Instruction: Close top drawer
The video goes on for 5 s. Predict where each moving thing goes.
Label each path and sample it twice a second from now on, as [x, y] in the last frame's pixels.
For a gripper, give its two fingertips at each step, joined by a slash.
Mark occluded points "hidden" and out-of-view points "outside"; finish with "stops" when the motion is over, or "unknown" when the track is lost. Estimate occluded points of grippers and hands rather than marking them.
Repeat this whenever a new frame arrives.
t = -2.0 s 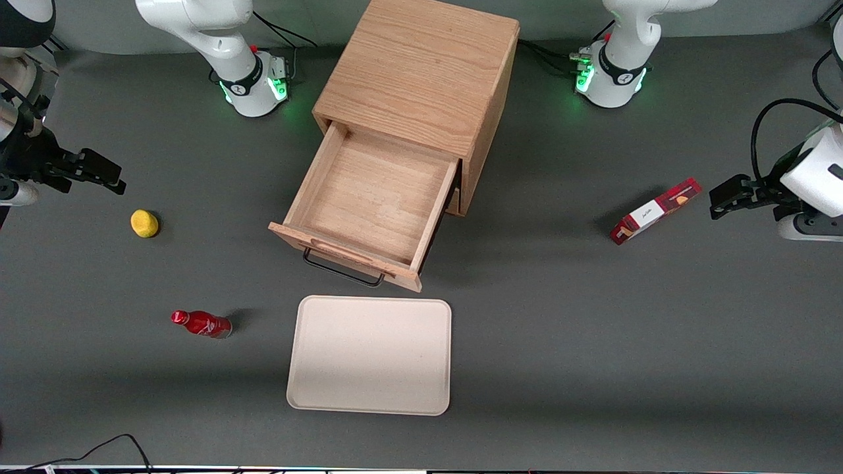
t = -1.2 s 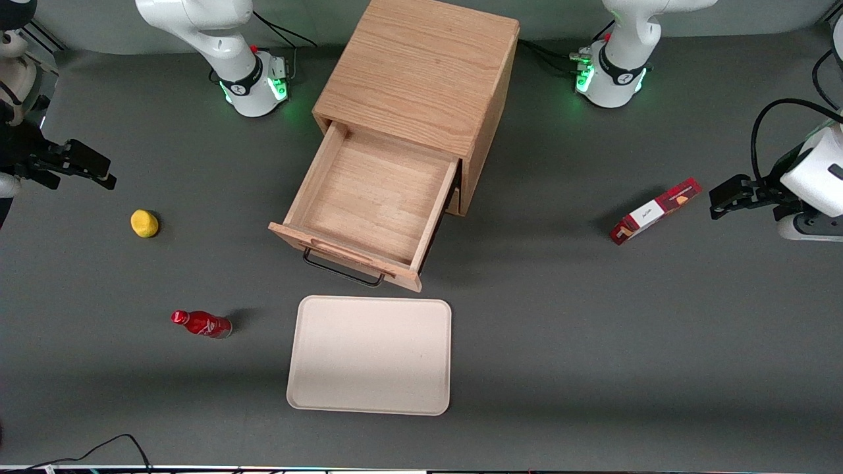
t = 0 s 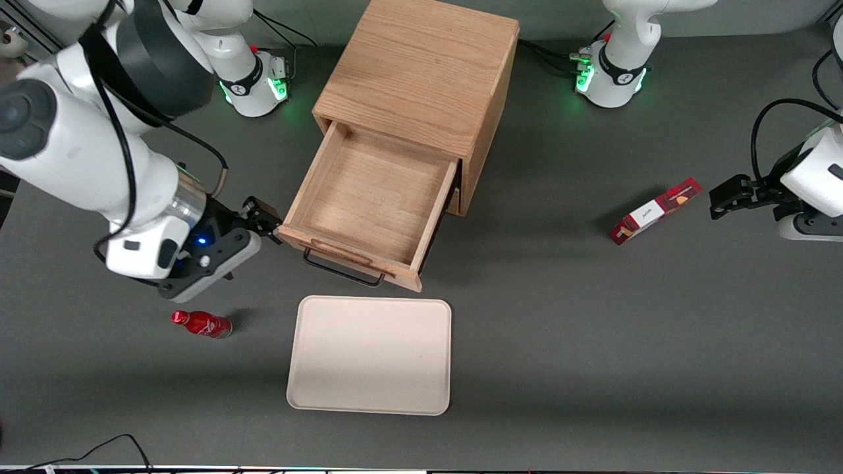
wooden top drawer: [371, 199] [371, 199] [371, 199] [371, 199] [371, 199] [371, 199] [371, 199] [371, 199] [373, 197] [376, 189] [381, 173]
gripper: [227, 270]/[274, 239] [258, 295]/[288, 253] [267, 310]/[293, 266] [287, 307]/[309, 264] [308, 305]/[326, 266] [317, 303]/[335, 265] [321, 301]/[340, 264] [324, 300]/[341, 264] [325, 298]/[343, 263] [330, 290]/[347, 255] [340, 274]/[357, 237]

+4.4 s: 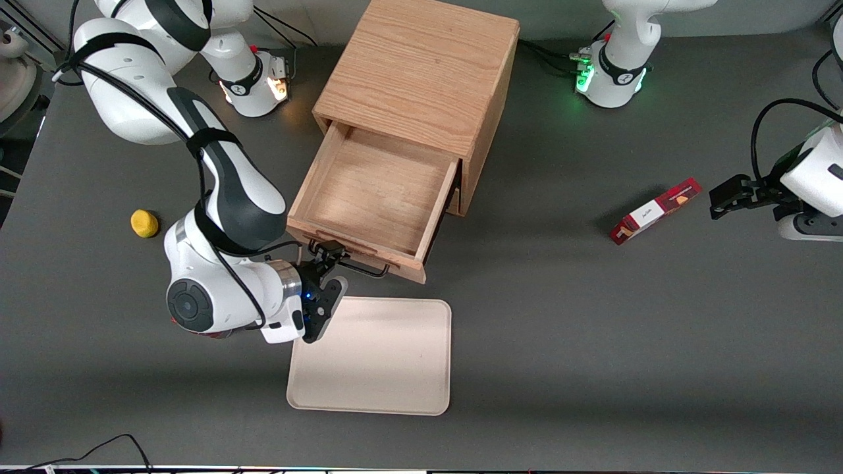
wooden top drawer: [375, 191] [381, 175] [386, 161] [391, 147] [397, 134] [401, 123] [406, 112] [410, 101] stops
gripper: [329, 292]/[347, 256] [339, 275]/[357, 239] [351, 259]/[367, 224] [358, 245]/[376, 209] [365, 229]/[382, 194] [370, 214]/[388, 178] [378, 201]/[395, 165] [382, 196]/[400, 160] [384, 194]/[402, 159] [381, 192]/[399, 155] [334, 171]/[365, 133]

